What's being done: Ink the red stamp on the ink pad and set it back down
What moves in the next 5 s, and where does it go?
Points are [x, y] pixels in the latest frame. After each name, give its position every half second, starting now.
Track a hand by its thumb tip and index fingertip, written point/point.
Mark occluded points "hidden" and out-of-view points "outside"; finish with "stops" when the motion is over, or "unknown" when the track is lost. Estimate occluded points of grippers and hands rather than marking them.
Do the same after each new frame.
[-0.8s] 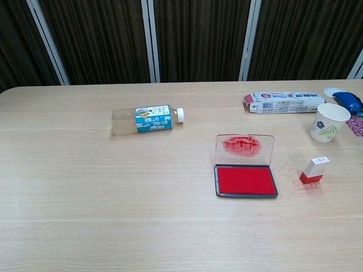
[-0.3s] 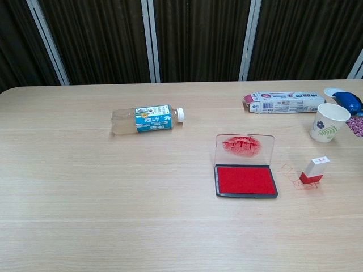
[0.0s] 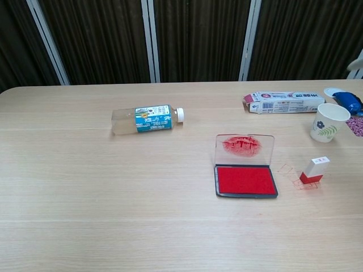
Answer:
white stamp with red base: [314, 171] [314, 171] [314, 171] [314, 171] [314, 171] [298, 159] [263, 162] [252, 171] [251, 175] [268, 155] [307, 155]
silver robot hand: [362, 102]/[348, 69] [343, 164]/[311, 133] [322, 166]/[299, 146] [320, 169]/[306, 158] [318, 169]/[311, 162] [302, 157]/[296, 149] [265, 160]/[259, 152] [254, 170]/[247, 163] [253, 175]/[246, 167] [270, 154]/[263, 147] [309, 153]/[303, 145]

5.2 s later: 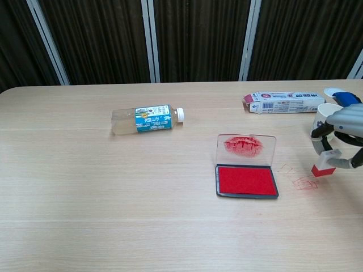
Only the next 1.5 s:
white stamp with red base: [326, 163] [324, 173] stops
silver robot hand: [328, 162]/[321, 154] [327, 173]/[316, 164] [336, 176]/[311, 152] outside

